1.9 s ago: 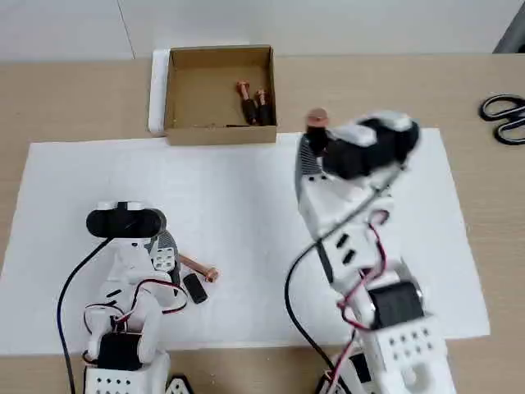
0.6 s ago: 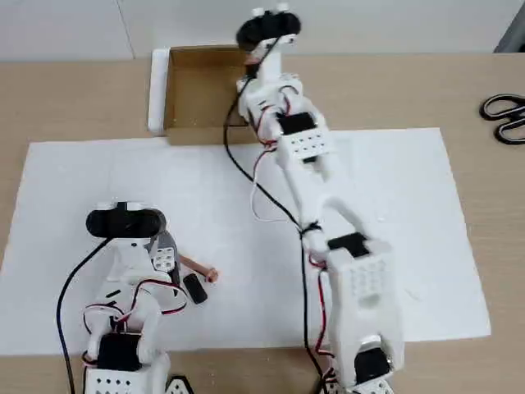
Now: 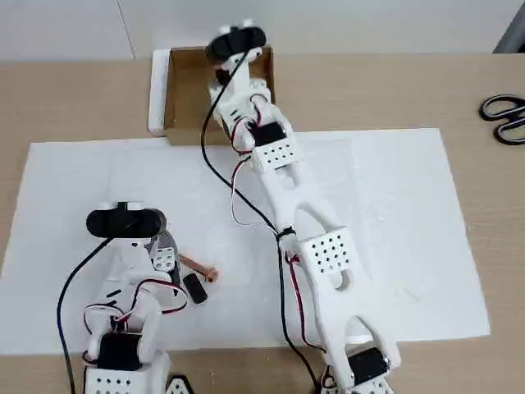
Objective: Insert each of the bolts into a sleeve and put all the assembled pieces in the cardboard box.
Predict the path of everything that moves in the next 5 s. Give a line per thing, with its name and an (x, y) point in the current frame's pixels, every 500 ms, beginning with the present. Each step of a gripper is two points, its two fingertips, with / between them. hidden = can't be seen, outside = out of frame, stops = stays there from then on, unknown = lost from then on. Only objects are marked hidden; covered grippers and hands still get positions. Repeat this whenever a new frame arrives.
copper bolt in black sleeve: (225, 81) (226, 94) (235, 101) hidden hidden (237, 103) stops
left gripper: (148, 226)/(158, 226) (148, 226)/(158, 226) (148, 226)/(158, 226) (148, 226)/(158, 226) (133, 227)/(144, 226) (93, 236)/(103, 233) (80, 245)/(91, 243) (57, 261)/(66, 256) stops
right gripper: (217, 85)/(234, 80) (218, 98)/(235, 94) (224, 105)/(247, 99) (223, 96)/(246, 90) (229, 108)/(251, 103) (206, 136)/(227, 126) (195, 174)/(216, 163) (188, 240)/(207, 226) (195, 293)/(213, 274) (193, 287)/(211, 266) (192, 286)/(210, 264)

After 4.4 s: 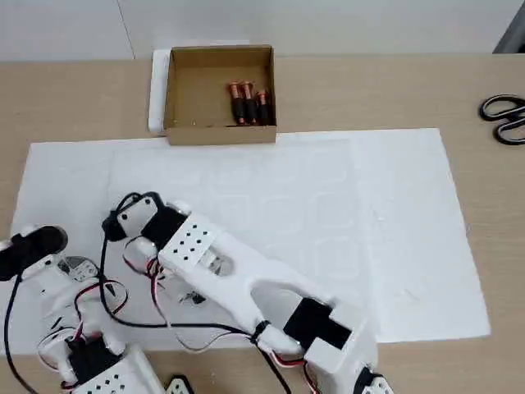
copper bolt: hidden hidden hidden hidden hidden (196, 260) (205, 242) (210, 231) stops
black sleeve: (195, 288) (193, 290) (190, 292) (188, 295) (184, 298) (180, 301) stops
left gripper: (57, 261)/(66, 256) (57, 261)/(66, 256) (57, 261)/(66, 256) (57, 261)/(66, 256) (57, 261)/(66, 256) (57, 261)/(66, 256) (57, 261)/(66, 256) (57, 261)/(66, 256) (57, 261)/(66, 256) (57, 261)/(66, 256) (36, 279)/(44, 273)
right gripper: (193, 287)/(211, 266) (192, 286)/(210, 265) (192, 285)/(209, 263) (191, 284)/(208, 262) (198, 277)/(210, 260) (205, 271)/(212, 258) (215, 251)/(218, 237) (217, 240)/(217, 225) (207, 245)/(209, 226) (196, 249)/(201, 227) (183, 246)/(197, 227)

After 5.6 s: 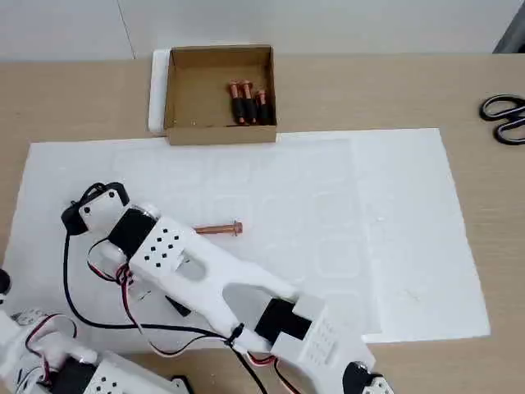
black sleeve: (180, 301) (180, 301) hidden hidden hidden hidden hidden hidden hidden hidden (176, 278)
right gripper: (159, 288)/(176, 271) (169, 310)/(185, 291) (167, 321)/(182, 298) (170, 323)/(184, 298) (170, 318)/(184, 296) (165, 305)/(180, 286) (167, 306)/(183, 287) (167, 308)/(183, 293) (167, 304)/(182, 291) (167, 295)/(182, 282) (167, 281)/(182, 269)

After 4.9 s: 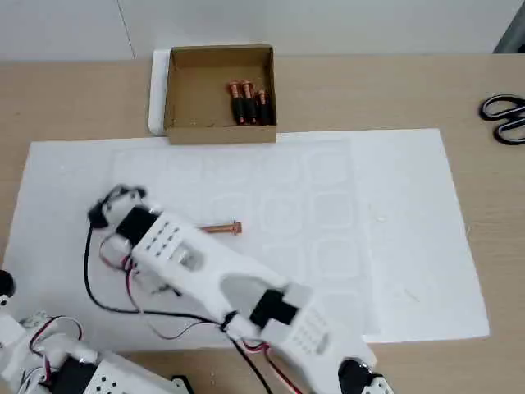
black sleeve: (175, 285) (179, 252) hidden hidden (285, 204) (311, 208) (342, 212) (358, 212) (349, 201) (324, 201) (331, 198)
left gripper: (11, 327)/(17, 318) (34, 300)/(42, 293) (65, 270)/(74, 265) (97, 256)/(107, 255) (113, 256)/(123, 256) (115, 256)/(126, 256) (125, 241)/(133, 245) (149, 226)/(153, 234) (191, 243)/(194, 252) (181, 228)/(183, 238) (178, 217)/(180, 227)
right gripper: (167, 287)/(181, 276) (170, 255)/(186, 244) (188, 222)/(205, 211) (230, 203)/(249, 195) (264, 205)/(284, 199) (296, 205)/(318, 203) (327, 204)/(348, 204) (345, 202)/(366, 203) (336, 192)/(357, 192) (311, 196)/(332, 190) (318, 194)/(339, 187)

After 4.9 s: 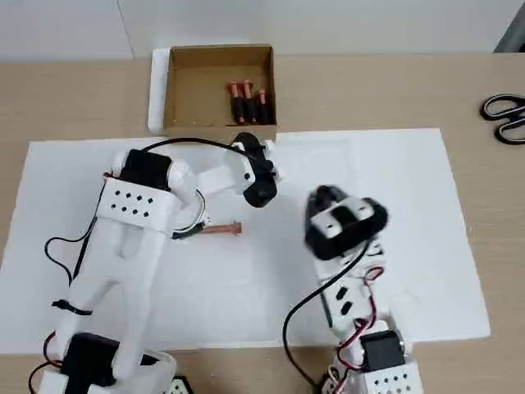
black sleeve: (325, 198) (354, 197) (377, 197) (377, 197) (377, 197) (377, 197) (377, 197) (376, 199) stops
left gripper: (175, 218)/(176, 228) (191, 213)/(193, 223) (205, 210)/(207, 220) (211, 211)/(213, 222) (215, 213)/(217, 227) (215, 213)/(219, 235) (216, 215)/(221, 244) (223, 221)/(225, 247) (226, 219)/(228, 238) stops
right gripper: (312, 195)/(333, 187) (341, 190)/(362, 188) (364, 187)/(385, 188) (364, 187)/(385, 188) (364, 187)/(385, 188) (364, 187)/(385, 188) (364, 187)/(385, 188) (364, 189)/(384, 190) stops

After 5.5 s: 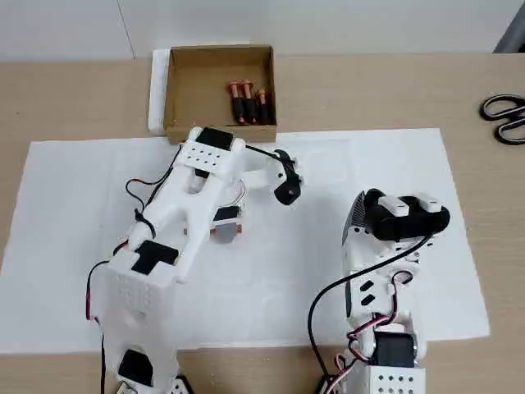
copper bolt: (213, 229) (215, 222) (216, 209) (210, 179) (198, 185) (189, 184) (181, 183) (179, 183) (210, 183) (252, 182) (254, 182)
black sleeve: (375, 201) (375, 201) (365, 202) (323, 200) (315, 186) (302, 192) (290, 199) (280, 202) (277, 196) (265, 204) (265, 205)
left gripper: (224, 224)/(226, 242) (226, 216)/(228, 231) (226, 202)/(229, 215) (215, 171)/(220, 185) (197, 172)/(208, 184) (182, 173)/(196, 178) (168, 174)/(185, 172) (161, 174)/(181, 168) (190, 172)/(214, 168) (235, 167)/(259, 166) (238, 167)/(262, 167)
right gripper: (363, 191)/(383, 192) (363, 191)/(383, 192) (352, 193)/(373, 193) (310, 194)/(330, 191) (303, 179)/(323, 173) (290, 186)/(310, 179) (277, 193)/(296, 184) (267, 196)/(286, 187) (264, 192)/(284, 181) (253, 199)/(270, 187) (253, 200)/(270, 188)

